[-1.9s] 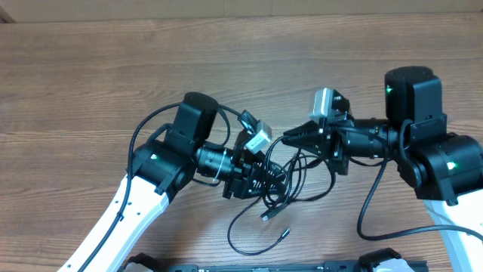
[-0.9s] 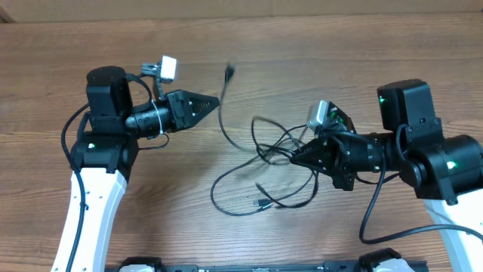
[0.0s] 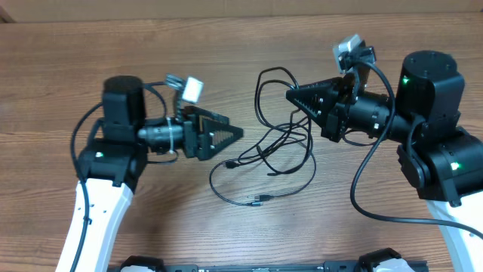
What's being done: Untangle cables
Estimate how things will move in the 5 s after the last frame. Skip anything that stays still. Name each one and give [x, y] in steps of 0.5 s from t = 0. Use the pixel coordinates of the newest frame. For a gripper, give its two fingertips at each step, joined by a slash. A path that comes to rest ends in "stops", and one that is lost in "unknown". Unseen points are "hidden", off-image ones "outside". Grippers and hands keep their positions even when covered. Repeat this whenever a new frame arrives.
short black cable: [275, 128] [272, 140] [226, 106] [147, 125] [181, 132] [181, 137] [181, 138] [181, 138] [181, 138] [185, 135] [205, 122]
black cable with silver plug: [264, 151] [264, 155] [245, 121] [149, 113] [185, 140] [202, 124] [205, 121] [205, 121] [205, 121] [207, 121] [213, 122]
black cable with large USB plug: [283, 150] [283, 153] [287, 151] [241, 162] stops
robot's left gripper: [229, 121]/[242, 132] [244, 109]/[274, 102] [191, 86]/[191, 86] [156, 58]/[156, 58] [168, 75]/[202, 61] [168, 150]/[203, 132] [98, 156]/[142, 141] [98, 154]/[143, 144] [104, 153]/[147, 145] [120, 136]/[162, 132] [151, 120]/[187, 136]
robot's right gripper: [290, 93]/[290, 93] [280, 109]/[280, 108] [296, 90]/[302, 82] [297, 93]/[327, 89] [299, 96]/[331, 92] [301, 101]/[334, 99] [270, 101]/[299, 92] [196, 129]/[213, 106] [189, 130]/[202, 109] [187, 124]/[194, 108] [210, 123]/[210, 123]

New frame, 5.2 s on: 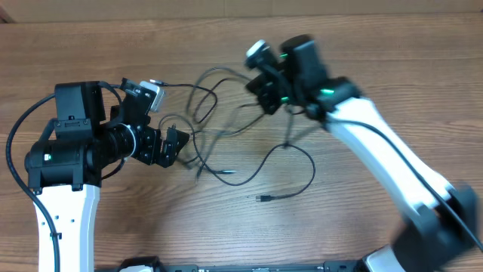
short black cable: [214, 117] [342, 89] [430, 121] [460, 181] [456, 184] [452, 186] stops
black cable with silver plug: [215, 122] [274, 127] [276, 128] [276, 128] [276, 128] [276, 128] [276, 128] [276, 128] [276, 128] [277, 130] [296, 114]
black cable with large USB plug: [245, 160] [268, 154] stops
robot's right gripper: [249, 87]/[249, 87] [450, 74]/[450, 74] outside outside outside outside [480, 83]/outside [313, 90]/[338, 101] [249, 124]/[275, 123] [270, 130]/[270, 130] [305, 27]/[305, 27]

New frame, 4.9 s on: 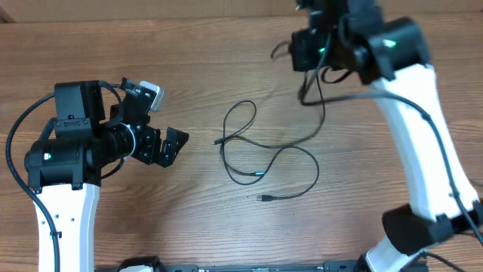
black cable with silver plug: [285, 121] [340, 87] [386, 108] [432, 130] [469, 147] [469, 147] [469, 147] [469, 147] [469, 147] [469, 147] hidden
black cable with large USB plug: [268, 154] [268, 154] [268, 154] [268, 154] [268, 154] [268, 154] [268, 154] [268, 154] [268, 154] [282, 143] [356, 93]
robot's right gripper: [293, 50]/[293, 50] outside outside outside outside [441, 65]/[467, 97] [304, 111]/[334, 123] [235, 118]/[266, 120] [229, 114]/[259, 119] [245, 104]/[245, 104] outside

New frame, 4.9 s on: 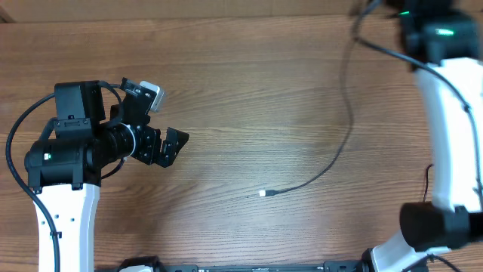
black cable with large USB plug: [336, 110] [428, 52] [476, 99] [465, 118] [451, 138] stops
robot's right gripper: outside outside outside outside [478, 72]/outside [402, 64]/[439, 85] [359, 72]/[410, 76] [363, 72]/[415, 77] stops

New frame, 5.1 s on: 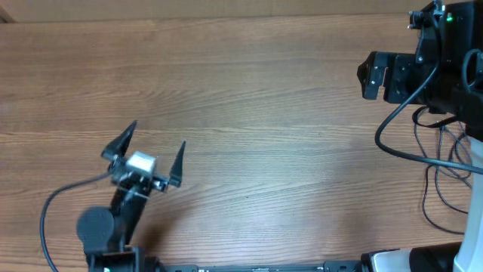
robot's left gripper: [137, 123]/[182, 141] [123, 154]/[165, 154] [124, 160]/[165, 158] stops
robot's right gripper: [362, 72]/[415, 76] [362, 72]/[415, 76] [362, 72]/[415, 77] [362, 72]/[415, 77] [372, 22]/[428, 23] [356, 82]/[404, 74] [348, 136]/[391, 124] [336, 148]/[373, 142] [337, 155]/[376, 150] stops

